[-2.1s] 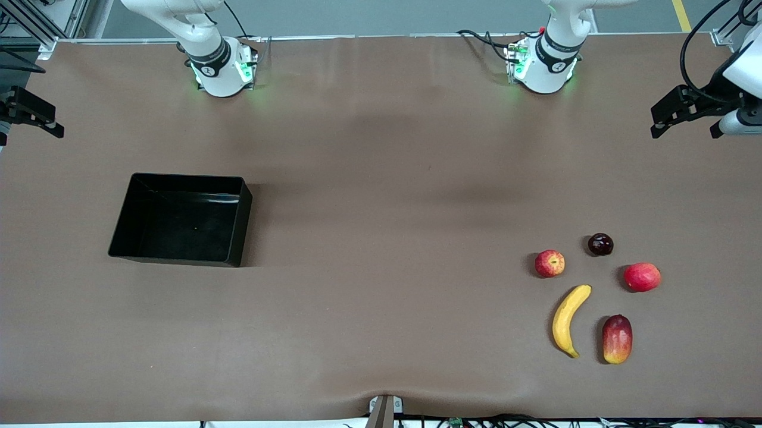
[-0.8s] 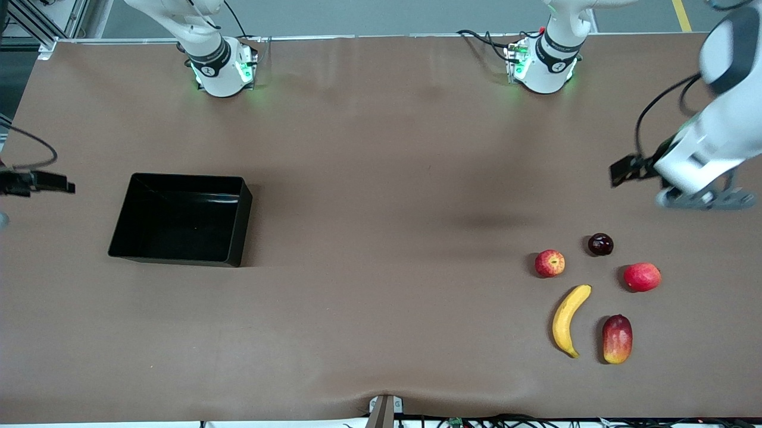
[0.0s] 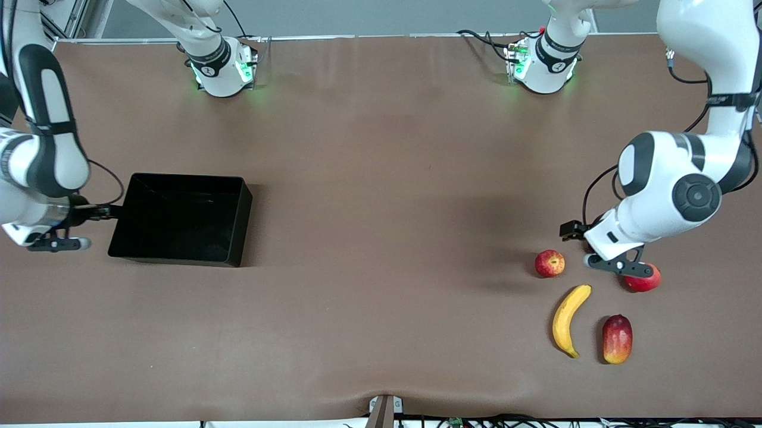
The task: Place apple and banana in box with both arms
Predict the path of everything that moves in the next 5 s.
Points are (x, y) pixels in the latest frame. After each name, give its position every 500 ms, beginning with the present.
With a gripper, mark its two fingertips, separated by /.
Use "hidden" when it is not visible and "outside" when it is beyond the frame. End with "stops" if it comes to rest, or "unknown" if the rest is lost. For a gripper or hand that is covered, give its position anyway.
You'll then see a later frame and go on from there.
black box: (181, 220) (182, 216) (187, 204) (202, 204) (276, 210) (333, 213) (365, 216) (396, 219) (405, 220) stops
red-yellow apple: (549, 263) (549, 263) (549, 263) (549, 263) (549, 263) (545, 260) (539, 257) (533, 253) hidden hidden (434, 208)
robot's left gripper: (565, 238)/(602, 245) (550, 247)/(585, 255) (547, 248)/(581, 255) (546, 246)/(580, 254) (541, 256)/(574, 263) (540, 257)/(572, 264) (543, 262)/(565, 266) (536, 258)/(559, 264) (477, 224)/(502, 228) (438, 206)/(462, 208) (420, 207)/(442, 209)
robot's right gripper: (97, 216)/(128, 215) (124, 217)/(142, 215) (136, 213)/(138, 213) (141, 207)/(142, 207) (223, 209)/(224, 209) (299, 214)/(300, 214) (344, 215)/(346, 215) (345, 220)/(357, 220) (267, 225)/(302, 228) (155, 220)/(192, 227) (53, 179)/(95, 185)

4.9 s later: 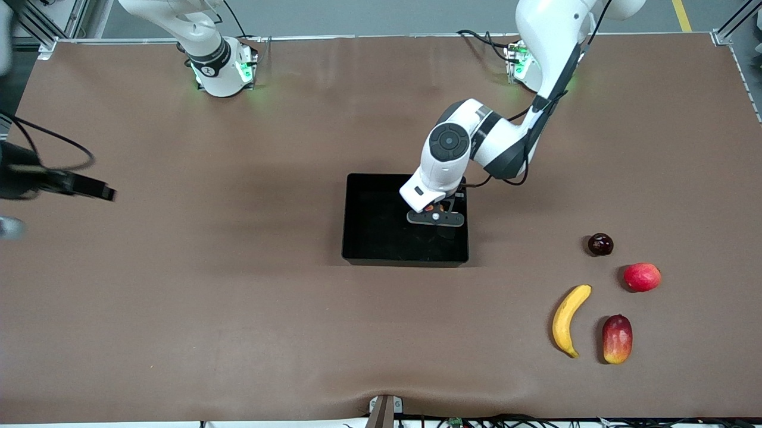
robot's left gripper: (420, 205)/(442, 207) (420, 212)/(441, 213) (415, 216)/(447, 215) (447, 223)/(486, 217) (543, 237)/(586, 232) (614, 218)/(661, 212) (647, 177)/(700, 173) (639, 155)/(691, 152) (604, 225)/(649, 227) (584, 276)/(625, 283) (562, 309)/(598, 318)
robot's right gripper: (67, 188)/(110, 194) (27, 135)/(74, 141) (44, 128)/(92, 133) (39, 132)/(88, 134) (32, 132)/(81, 134) (33, 133)/(82, 134) (33, 133)/(82, 134) (38, 133)/(86, 134) (38, 137)/(86, 138) stops

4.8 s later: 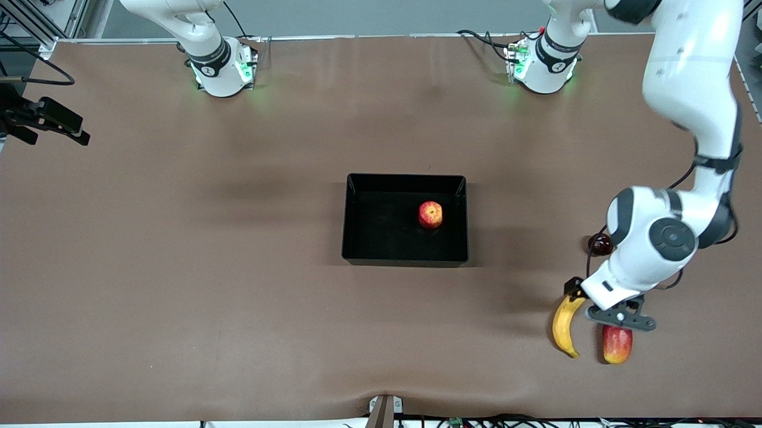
yellow banana: (568, 320) (568, 320) (566, 322) (540, 307) (476, 271) (428, 245) (395, 227) (383, 224) stops
robot's left gripper: (572, 300)/(610, 308) (559, 309)/(592, 319) (563, 317)/(576, 321) (539, 299)/(552, 305) (455, 260)/(469, 263) (407, 233)/(421, 234) (377, 214)/(389, 216) (371, 220)/(383, 222) (368, 220)/(379, 223) (368, 226)/(399, 231) (446, 236)/(487, 234)

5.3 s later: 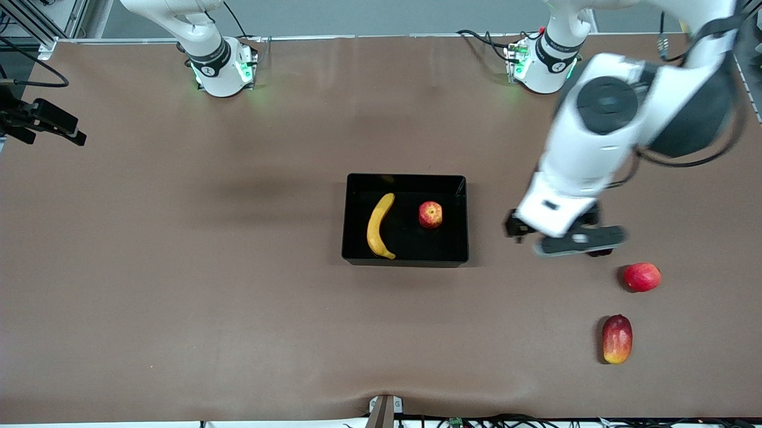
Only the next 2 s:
robot's left gripper: (519, 239)/(565, 232) (587, 205)/(637, 199) (625, 160)/(678, 156) (630, 146)/(683, 144) (653, 143)/(707, 142)

